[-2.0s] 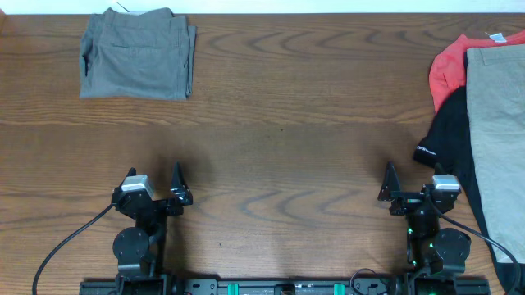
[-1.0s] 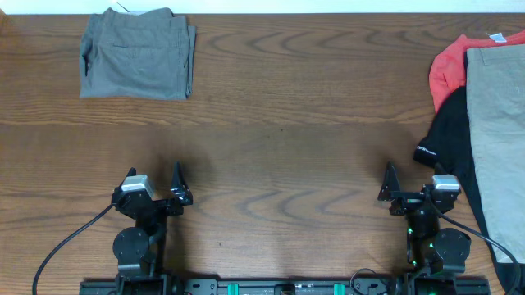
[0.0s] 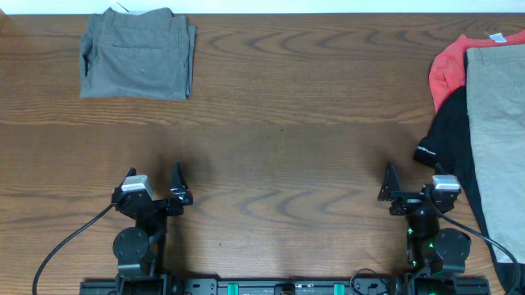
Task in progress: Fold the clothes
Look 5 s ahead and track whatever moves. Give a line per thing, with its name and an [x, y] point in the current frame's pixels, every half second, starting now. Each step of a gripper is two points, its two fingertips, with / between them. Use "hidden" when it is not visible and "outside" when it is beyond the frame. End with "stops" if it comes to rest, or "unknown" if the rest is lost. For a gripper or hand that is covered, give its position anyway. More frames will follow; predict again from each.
robot's right gripper: [390, 163]/[434, 164] [390, 163]/[434, 164] [391, 162]/[435, 163] [375, 166]/[403, 157] [375, 176]/[402, 154] [408, 113]/[456, 104] [417, 38]/[468, 42] [463, 39]/[515, 41] [468, 84]/[509, 76] [474, 96]/[513, 89] [473, 90]/[506, 88]

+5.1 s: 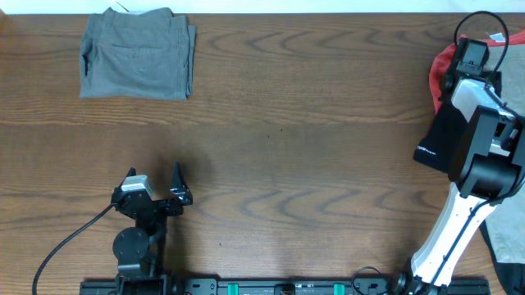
light khaki shorts: [500, 149] [500, 149] [503, 151] [485, 137] [468, 123] [458, 122] [449, 122] [440, 121] [443, 123] [446, 119] [450, 115]
red shirt: [476, 72] [476, 72] [475, 72] [470, 66] [466, 59] [466, 57] stops
robot's right gripper: [475, 90]/[502, 88] [488, 90]/[488, 90] [498, 87]/[498, 87] [512, 76]/[512, 76] [460, 23]/[460, 23] [427, 17]/[427, 17] [445, 24]/[445, 24] outside outside [465, 6]/[500, 9] [444, 53]/[470, 60]

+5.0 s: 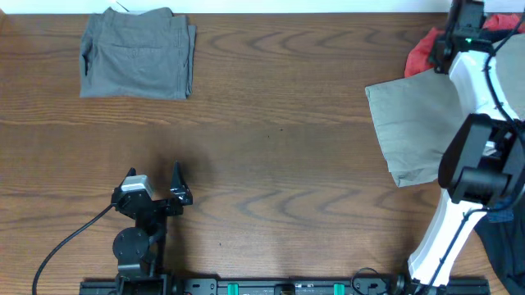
light khaki shorts: [450, 115] [450, 115] [450, 115] [450, 115] [454, 112] [458, 98] [454, 80] [436, 64] [434, 68] [453, 78] [472, 88]
navy blue garment: [484, 127] [484, 127] [484, 127] [484, 127] [484, 127] [484, 125] [484, 123] [484, 121] hidden hidden [474, 121]
robot's right gripper: [444, 53]/[470, 60] [444, 61]/[466, 69] [445, 70]/[470, 79] [449, 68]/[472, 80] [466, 79]/[466, 79] [496, 51]/[496, 51] [519, 25]/[519, 25] outside [506, 8]/[506, 8] outside [485, 30]/[513, 44]

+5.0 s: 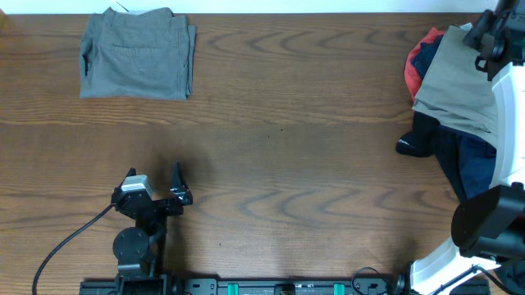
light khaki shorts: [472, 88] [481, 87] [481, 87] [481, 87] [481, 87] [481, 87] [482, 87] hidden hidden [490, 50] [382, 67]
black shirt with white logo: [473, 156] [473, 156] [473, 156] [473, 156] [473, 156] [473, 156] [473, 156] [473, 156] [476, 154] [480, 152] [487, 146]
navy blue garment: [474, 121] [474, 121] [474, 121] [474, 121] [474, 121] [474, 121] [472, 118] [468, 111] [458, 119] [448, 128] [455, 131]
robot's right gripper: [485, 30]/[513, 44] [404, 76]/[440, 76] [386, 93]/[423, 79] [397, 110]/[433, 95] [429, 107]/[448, 100] [438, 102]/[444, 100] [457, 84]/[457, 84] outside outside outside outside

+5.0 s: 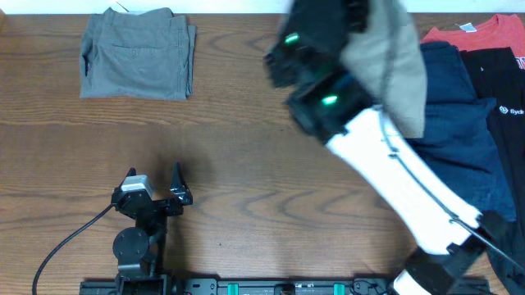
light khaki shorts: [382, 67] [300, 85] [302, 100] [369, 113] [376, 115] [377, 114] [389, 110] [401, 105] [414, 102] [426, 102] [439, 102]
navy blue garment: [455, 131] [452, 129] [454, 129] [454, 129] [454, 129] [454, 129] [457, 129] [459, 129] [464, 127] [472, 124] [480, 121]
robot's right gripper: outside outside [384, 2]/[384, 2] [431, 22]/[485, 31] [472, 35]/[516, 50] [425, 68]/[457, 80] [449, 80]/[449, 80] [494, 47]/[494, 47] [492, 54]/[492, 54] [522, 71]/[522, 71] outside

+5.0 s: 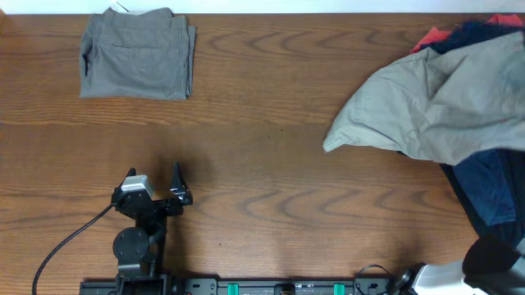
light khaki shorts: [439, 102] [424, 115] stops
navy blue garment: [480, 121] [472, 126] stops
robot's left gripper: [138, 169]/[179, 164] [138, 169]/[179, 164] [138, 169]/[179, 164] [138, 169]/[179, 164] [138, 169]/[179, 164] [143, 168]/[181, 163] [165, 157]/[201, 164] [190, 128]/[224, 131] [246, 140]/[279, 159] [288, 132]/[316, 154] [315, 124]/[338, 150]
robot's right gripper: outside outside [509, 37]/outside [377, 54]/[418, 59] [412, 48]/[458, 57] [450, 52]/[495, 68] stops

